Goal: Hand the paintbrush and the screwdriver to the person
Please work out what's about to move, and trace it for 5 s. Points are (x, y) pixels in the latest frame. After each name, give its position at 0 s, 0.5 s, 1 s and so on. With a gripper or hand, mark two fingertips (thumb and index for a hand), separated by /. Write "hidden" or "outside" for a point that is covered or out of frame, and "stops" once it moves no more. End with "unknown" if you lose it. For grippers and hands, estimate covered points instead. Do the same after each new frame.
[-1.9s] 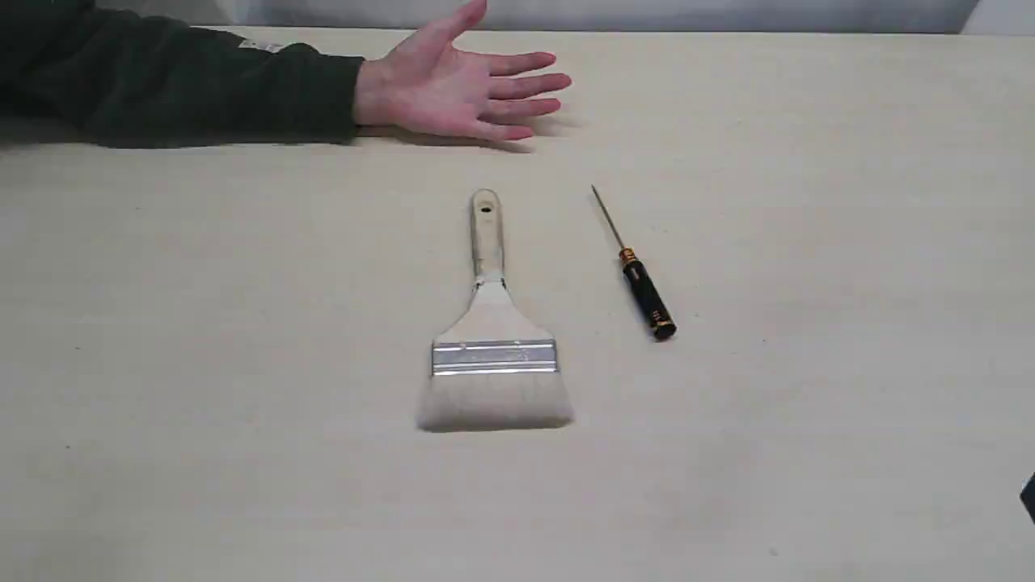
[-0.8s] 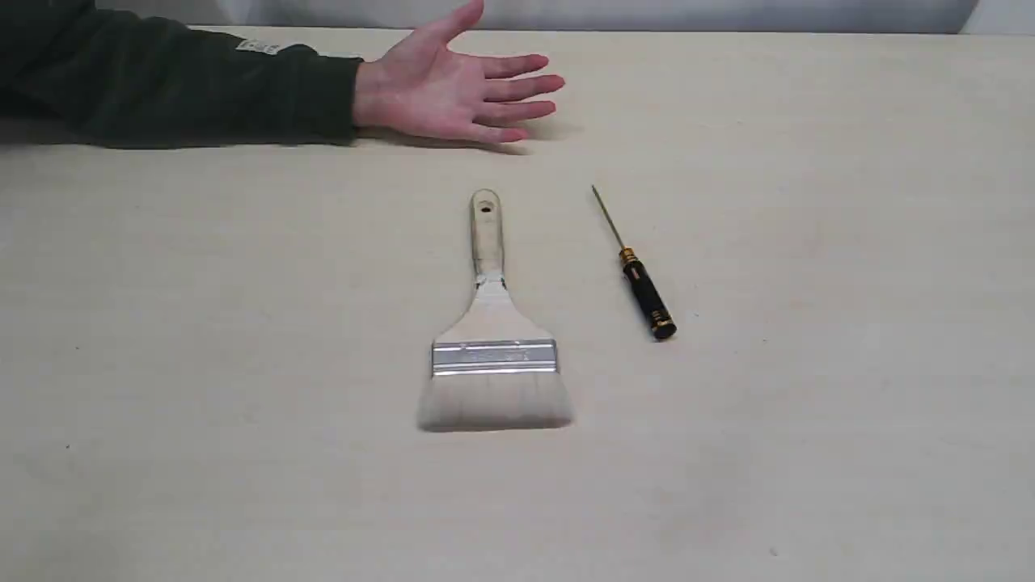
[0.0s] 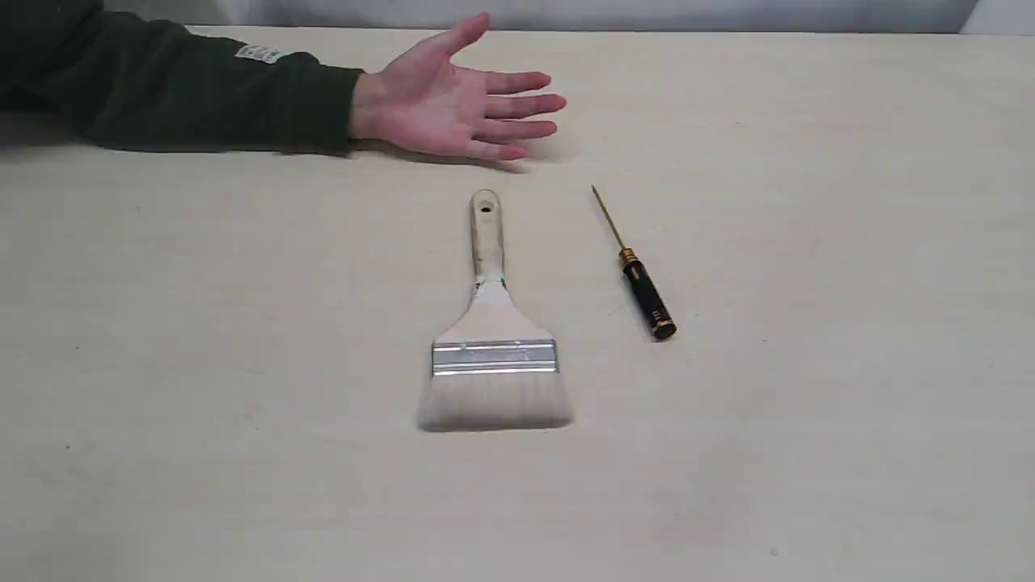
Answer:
robot's right gripper: outside outside outside outside outside (663, 85)/(668, 85) (592, 186)/(643, 186) (610, 234)/(662, 232) (614, 295)/(665, 293) (617, 296)/(662, 291) (605, 299)/(644, 290)

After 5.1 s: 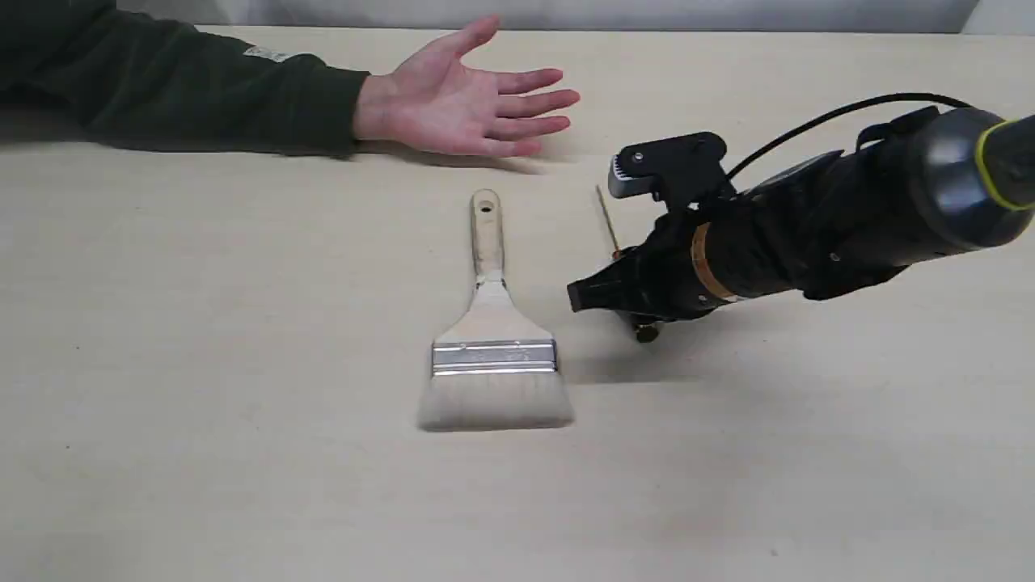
black and gold screwdriver: (624, 272) (619, 275) (630, 247) (587, 103) (533, 30) (509, 46) (496, 52) (482, 25) hidden hidden hidden
person's hand: (496, 19)/(561, 74) (498, 21)/(561, 74) (498, 22)/(562, 76) (499, 23)/(563, 76) (502, 21)/(564, 76) (503, 22)/(565, 77) (491, 19)/(550, 67) (468, 5)/(515, 35) (173, 10)/(189, 50) outside outside
robot's right gripper: (609, 299)/(636, 293) (609, 300)/(632, 295) (633, 282)/(657, 276) (570, 114)/(595, 109) (504, 44)/(528, 42) (495, 66)/(517, 64) (480, 83)/(519, 78) (447, 64)/(498, 65) (518, 56)/(558, 54) (508, 106)/(546, 98) (537, 70)/(564, 69)

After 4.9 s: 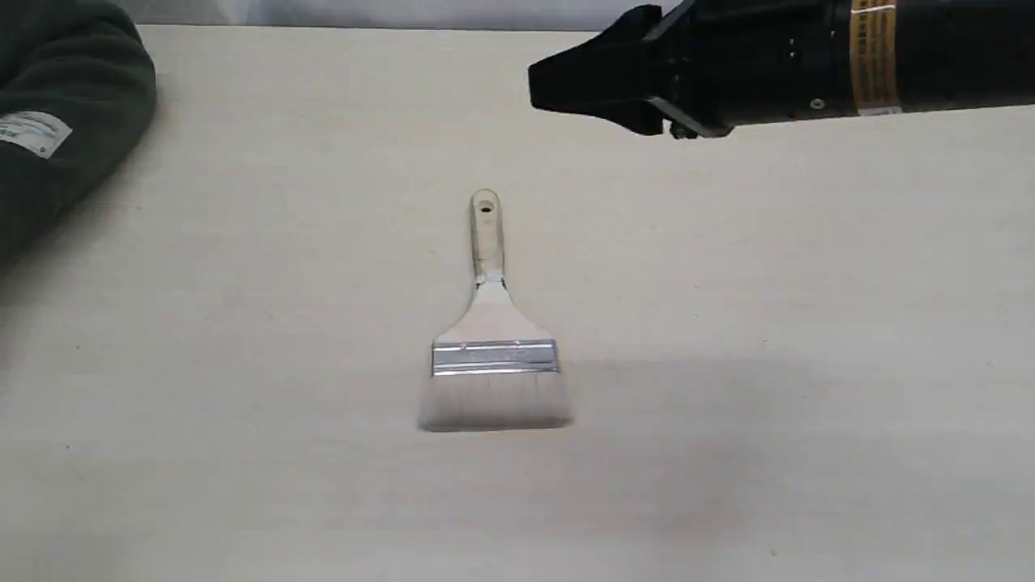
person's hand: outside (13, 79)/(0, 32) (305, 13)/(357, 5) (473, 23)/(538, 70) (511, 39)/(579, 97) (515, 41)/(582, 97) stops
robot's right gripper: (523, 80)/(552, 78) (493, 69)/(528, 58) (500, 120)/(533, 109) (483, 241)/(534, 220) (456, 264)/(516, 241) (455, 288)/(514, 266) (451, 289)/(510, 269) (458, 287)/(515, 268) (450, 293)/(506, 276) (446, 296)/(502, 280) (455, 307)/(506, 292)

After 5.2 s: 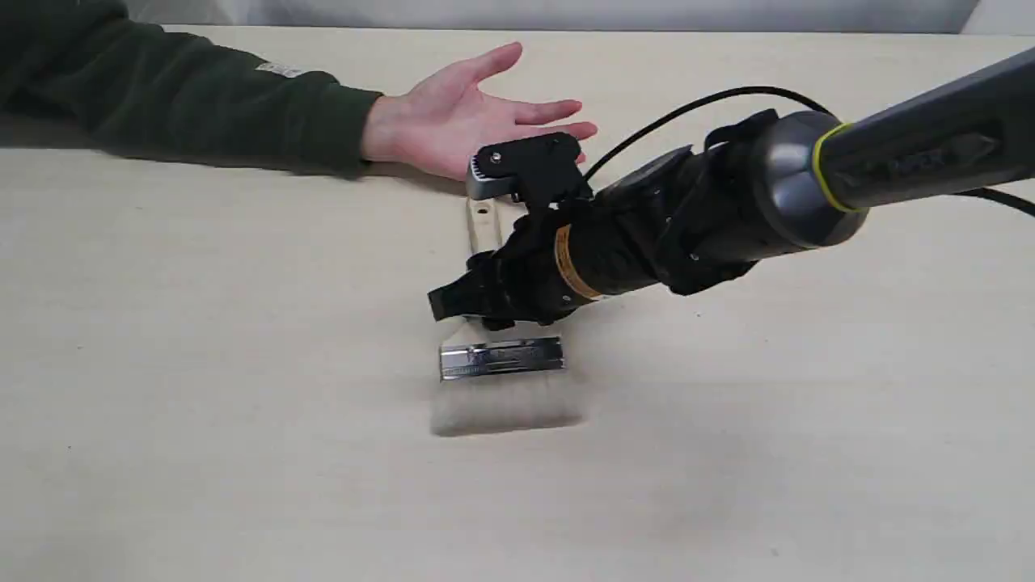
wide paintbrush with wooden handle: (498, 330) (508, 337) (507, 338) (512, 340) (510, 341) (517, 325) (530, 301) (544, 276) (513, 170) (521, 83) (509, 95)
person's hand: (519, 47)/(581, 105) (521, 47)/(581, 106) (521, 47)/(581, 107) (521, 47)/(581, 107) (521, 47)/(581, 108) (521, 48)/(581, 109) (522, 49)/(581, 110) (522, 50)/(581, 111) (522, 52)/(580, 113) (507, 59)/(579, 117) (495, 65)/(582, 115)
robot's right gripper: (457, 309)/(507, 295) (473, 321)/(516, 309) (458, 313)/(506, 299) (472, 312)/(511, 301) (448, 317)/(508, 299) (461, 313)/(495, 303) (484, 305)/(517, 291) (497, 252)/(533, 238) (464, 108)/(502, 96) (484, 32)/(521, 24) (473, 45)/(508, 38)

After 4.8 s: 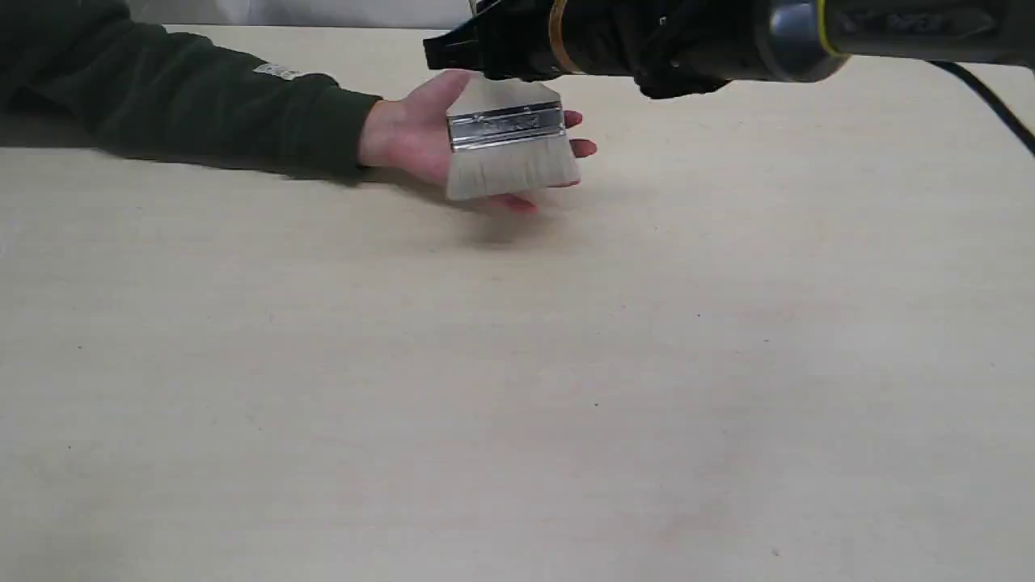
wide paintbrush with wooden handle: (501, 91) (517, 100) (495, 23) (99, 99) (8, 317) (8, 358) (8, 332) (8, 323) (10, 320) (11, 321) (18, 323)
person's hand: (490, 66)/(581, 118) (501, 63)/(584, 112) (481, 11)/(572, 19) outside outside outside outside outside outside outside outside
robot's right gripper: (462, 39)/(498, 32) (492, 38)/(544, 31) (544, 33)/(581, 28) (691, 11)/(736, 1) (824, 243)/(864, 221) (908, 367)/(942, 333) (898, 389)/(932, 360) (902, 386)/(942, 352) (902, 385)/(942, 352) (994, 319)/outside outside

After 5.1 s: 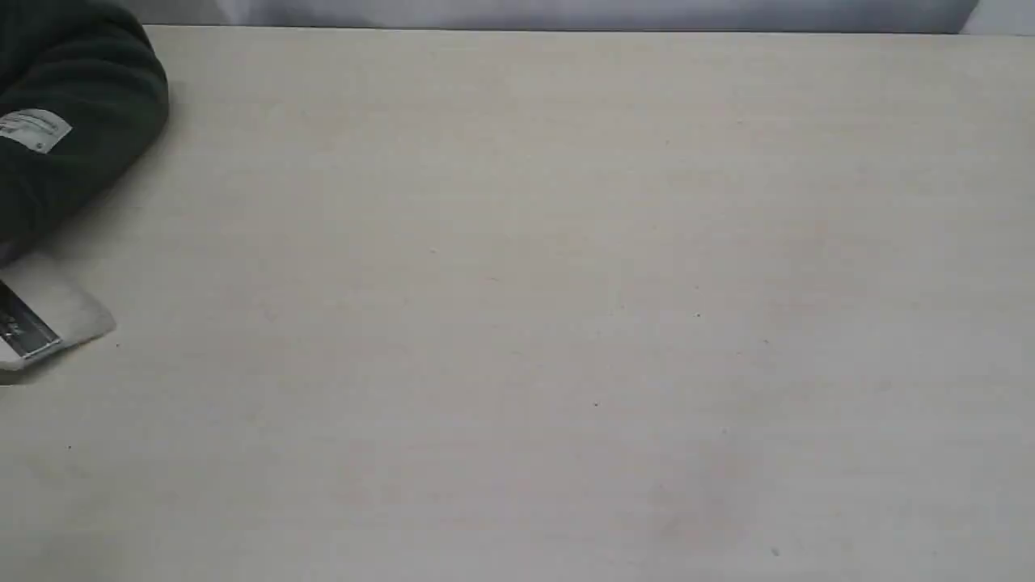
wide paintbrush with wooden handle: (19, 323) (8, 288) hidden hidden hidden hidden hidden hidden hidden (5, 375) hidden

